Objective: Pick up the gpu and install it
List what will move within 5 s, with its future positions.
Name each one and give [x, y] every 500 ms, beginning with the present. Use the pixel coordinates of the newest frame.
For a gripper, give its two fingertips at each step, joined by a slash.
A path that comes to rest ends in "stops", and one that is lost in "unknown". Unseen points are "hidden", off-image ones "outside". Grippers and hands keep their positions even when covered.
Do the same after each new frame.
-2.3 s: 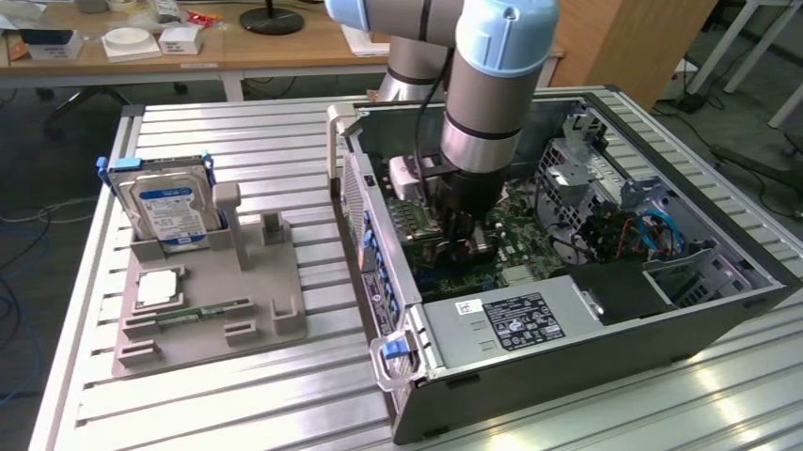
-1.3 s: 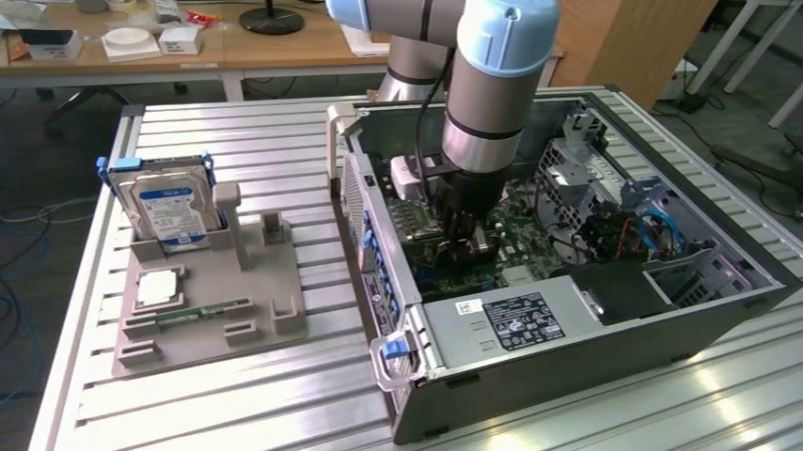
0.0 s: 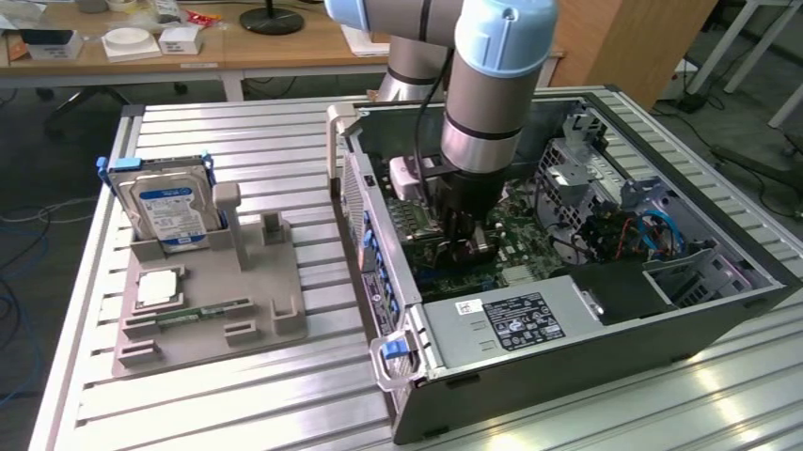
gripper: [449, 253]/[453, 263] [448, 255]/[453, 265] [448, 255]/[452, 265] [447, 255]/[451, 265] [446, 255]/[450, 265] [445, 256]/[449, 266] [445, 256]/[449, 266] [444, 253]/[450, 267] [445, 250]/[452, 264] [448, 244]/[454, 258] [450, 237]/[457, 251]

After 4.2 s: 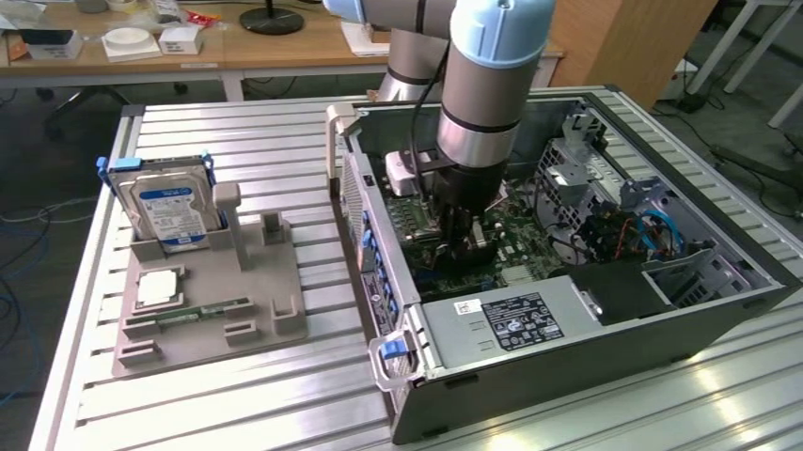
gripper: [446, 248]/[452, 262] [449, 241]/[455, 255] [451, 234]/[458, 249] [452, 234]/[458, 247] [454, 239]/[455, 242] [455, 240]/[455, 240] [455, 240]/[455, 240] [455, 240]/[455, 240] [452, 241]/[452, 241] [449, 242]/[449, 242] [443, 243]/[444, 243]

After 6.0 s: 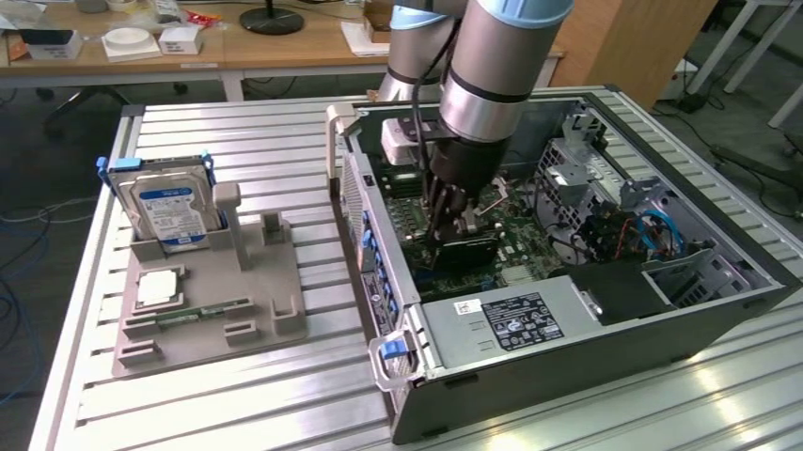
gripper: [433, 244]/[433, 244] [433, 240]/[433, 240] [427, 239]/[427, 239] [420, 238]/[420, 238] [413, 237]/[413, 237] [408, 234]/[408, 234] [404, 231]/[405, 231] [404, 230]/[404, 230] [403, 230]/[403, 230] [400, 228]/[400, 228] [395, 228]/[395, 228]

